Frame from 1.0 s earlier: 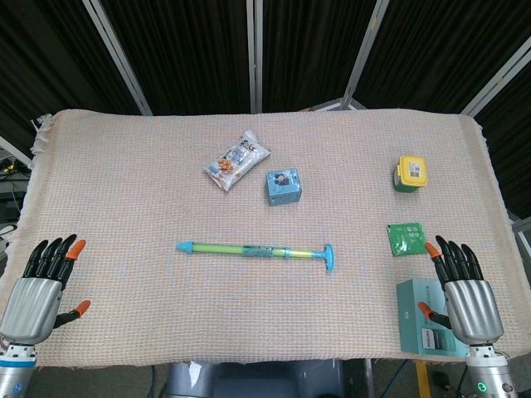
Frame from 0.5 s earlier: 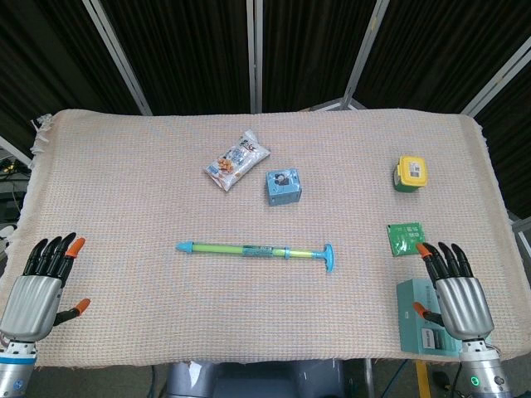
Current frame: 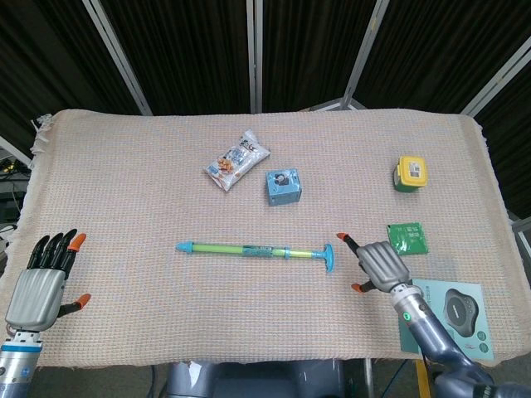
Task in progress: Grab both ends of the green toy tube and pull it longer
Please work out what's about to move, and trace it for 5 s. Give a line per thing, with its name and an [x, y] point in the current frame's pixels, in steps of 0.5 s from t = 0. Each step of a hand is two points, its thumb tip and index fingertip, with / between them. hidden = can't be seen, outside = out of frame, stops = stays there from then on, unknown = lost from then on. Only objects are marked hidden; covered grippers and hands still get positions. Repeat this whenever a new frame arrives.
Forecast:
green and blue toy pump tube: [256, 251] [256, 251] [256, 251] [254, 253] [255, 252] [255, 252] [254, 253] [255, 251] [256, 246] [256, 240] [257, 235]
left robot hand: [89, 295]/[85, 235] [90, 292]/[85, 232] [90, 292]/[87, 232] [95, 286]/[92, 227] [142, 270]/[151, 224] [183, 265]/[193, 234] [202, 264]/[209, 241] [201, 259]/[204, 245] [197, 255]/[199, 240] [179, 248]/[180, 234] [161, 245]/[161, 231]
right robot hand: [353, 286]/[339, 235] [311, 267]/[303, 240] [313, 263]/[306, 245] [312, 261]/[308, 247] [313, 260]/[309, 246] [313, 259]/[309, 246] [312, 259]/[309, 246] [315, 258]/[311, 245] [319, 252]/[316, 241] [337, 245]/[335, 233] [354, 238]/[352, 227]

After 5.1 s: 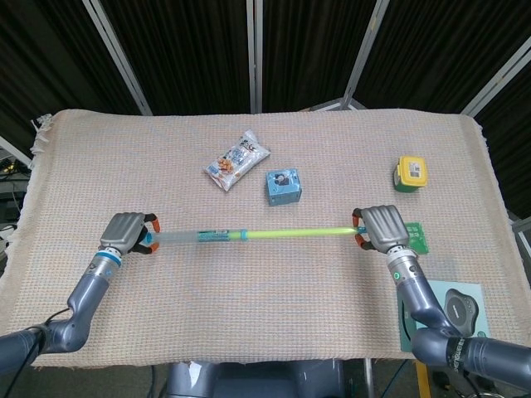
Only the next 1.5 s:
green and blue toy pump tube: [257, 235] [257, 233] [253, 240] [251, 244]
left robot hand: [158, 245]/[158, 231] [149, 242]/[149, 229] [146, 247]/[147, 210] [127, 250]/[124, 193]
right robot hand: [357, 237]/[355, 226] [368, 235]/[367, 223] [372, 242]/[366, 206] [386, 252]/[382, 194]

